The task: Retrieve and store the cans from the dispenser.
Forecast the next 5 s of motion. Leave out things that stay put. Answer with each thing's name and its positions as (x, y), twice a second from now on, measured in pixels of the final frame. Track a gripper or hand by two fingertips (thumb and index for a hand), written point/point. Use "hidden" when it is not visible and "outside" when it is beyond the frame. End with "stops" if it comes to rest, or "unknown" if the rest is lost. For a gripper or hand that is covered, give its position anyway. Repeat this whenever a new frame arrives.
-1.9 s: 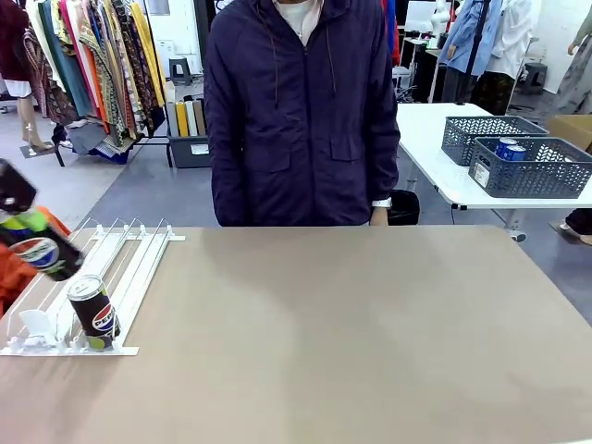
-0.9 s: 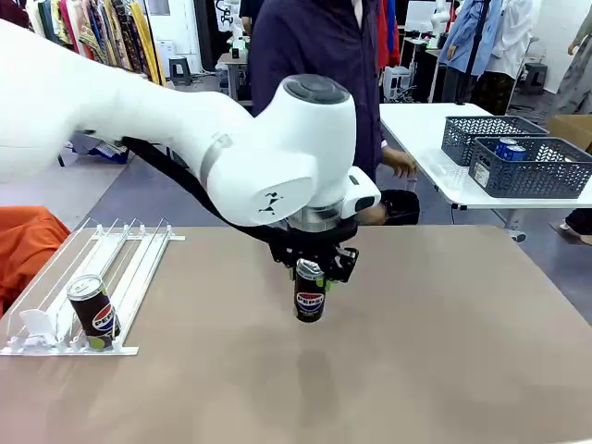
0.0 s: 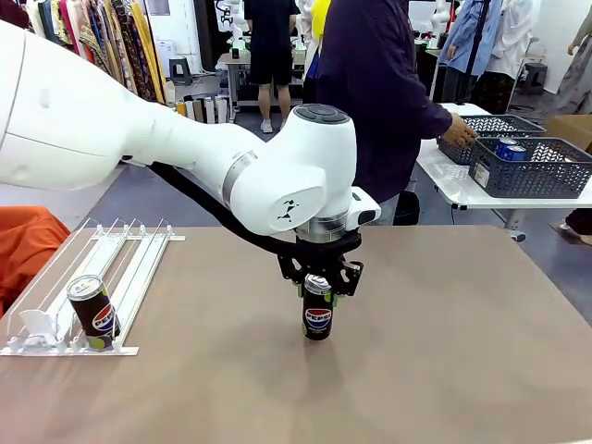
black Pepsi can: (317, 307) (316, 311) (316, 311) (316, 311) (316, 311) (316, 311) (316, 311) (316, 311) (316, 311) (319, 309) (412, 238)
gray plastic basket: (490, 140) (534, 85) (524, 170) (474, 262) (486, 276) stops
hand on the left: (470, 129)/(478, 138) (495, 92)/(503, 101) (463, 142)/(469, 160) (398, 189)/(394, 221) (361, 192)/(367, 212) outside outside outside (318, 227)/(308, 243) (330, 260)/(319, 277) (425, 208)/(421, 232)
hand on the right: outside (474, 84)/(481, 85) (487, 131)/(505, 131) (465, 203)/(481, 201) (443, 200)/(462, 205) (379, 221)/(389, 230) (364, 227)/(372, 236) (373, 227)/(380, 236) (392, 225)/(399, 234) outside outside
robot's left gripper: (335, 303)/(305, 294) (343, 297)/(298, 283) (316, 224)/(264, 219) (108, 146)/(77, 172) outside (1, 191)/outside outside (10, 202)/outside (55, 237)/outside (59, 242)/(3, 246) (97, 281)/(45, 283)

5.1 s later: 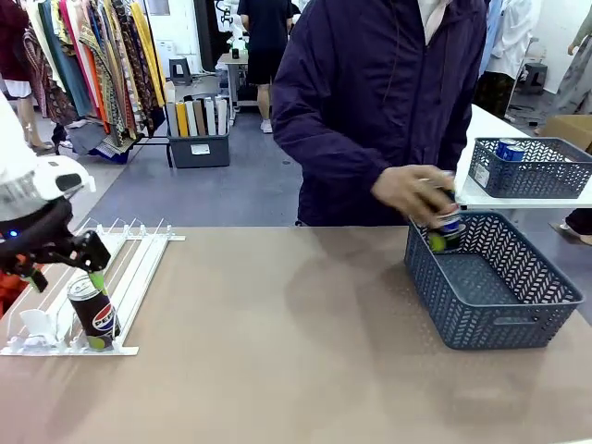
black Pepsi can: (442, 215) (475, 251) stops
black Pepsi can: (94, 313) (94, 313) (95, 314) (74, 287) (53, 261) (31, 234) (140, 247) (248, 259) (305, 284) (302, 292) (301, 299)
hand on the left: (453, 183)/(452, 209) (497, 232)/(490, 251) (433, 191)/(428, 208) outside outside outside outside outside outside outside outside
hand on the right: outside outside outside outside outside (359, 226)/(368, 235) (363, 225)/(372, 234) (367, 224)/(375, 232) (374, 224)/(382, 232) (382, 225)/(390, 233) (391, 225)/(398, 233)
robot's left gripper: (100, 290)/(48, 291) (115, 301)/(65, 302) (109, 303)/(75, 305) (109, 302)/(75, 304) (69, 244)/(29, 246) (28, 212)/outside (53, 209)/(14, 217) (259, 241)/(226, 241) (320, 283)/(291, 274) (318, 288)/(290, 280) (326, 286)/(284, 274)

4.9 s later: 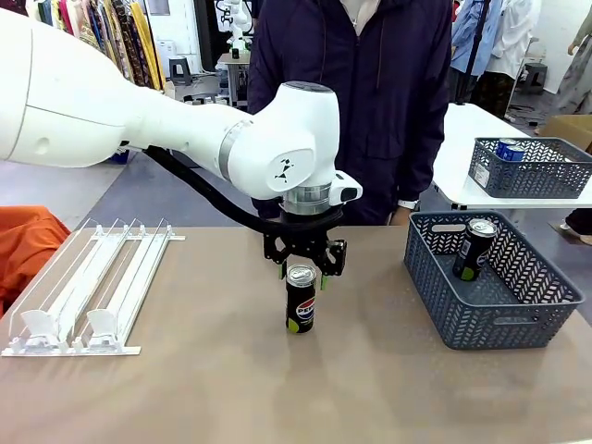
black Pepsi can: (475, 251) (475, 251) (475, 251) (475, 251) (475, 251) (475, 251) (475, 251) (475, 251) (475, 251) (475, 251) (454, 237)
black Pepsi can: (301, 299) (301, 299) (301, 299) (328, 288) (396, 262) (437, 246) (437, 246) (437, 246) (437, 246) (437, 246) (415, 234)
gray plastic basket: (488, 279) (488, 279) (488, 279) (488, 279) (488, 279) (488, 279) (488, 279) (488, 279) (488, 279) (488, 279) (467, 264)
hand on the left: outside outside outside (348, 261)/(327, 274) (415, 242)/(399, 257) (426, 229)/(413, 244) (352, 227)/(341, 238) (301, 223)/(293, 233) (343, 214)/(342, 226) (386, 204)/(390, 219) (391, 211)/(400, 239)
hand on the right: (390, 225)/(398, 233) (391, 224)/(398, 232) (392, 223)/(398, 231) (392, 222)/(399, 230) outside outside outside outside outside (481, 203)/(497, 208) (454, 200)/(467, 198)
robot's left gripper: (323, 287)/(286, 277) (327, 243)/(280, 238) (179, 140)/(151, 170) outside outside/(7, 233) stops

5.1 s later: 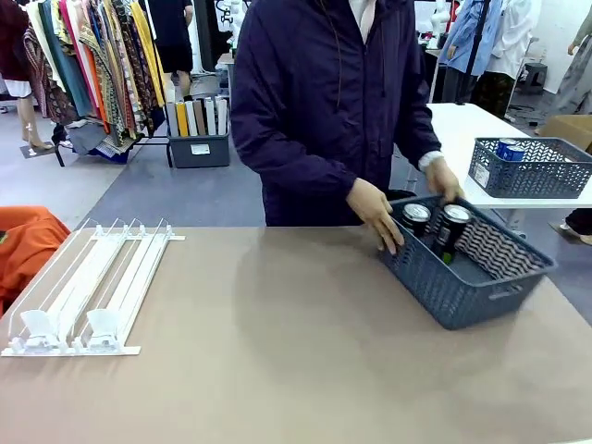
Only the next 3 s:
black Pepsi can: (450, 234) (464, 151) (475, 97) (474, 131) (474, 144) stops
black Pepsi can: (411, 232) (440, 154) (466, 102) (469, 128) (472, 139) stops
gray plastic basket: (462, 261) (486, 163) (501, 99) (492, 129) (489, 142) stops
hand on the left: (392, 212)/(402, 243) (442, 144)/(448, 164) (484, 98)/(483, 113) (481, 124)/(477, 139) (427, 154)/(422, 168) (340, 187)/(334, 199) (252, 220)/(246, 230)
hand on the right: (449, 200)/(461, 196) (446, 126)/(461, 122) (444, 75)/(453, 70) outside outside outside (364, 225)/(373, 234)

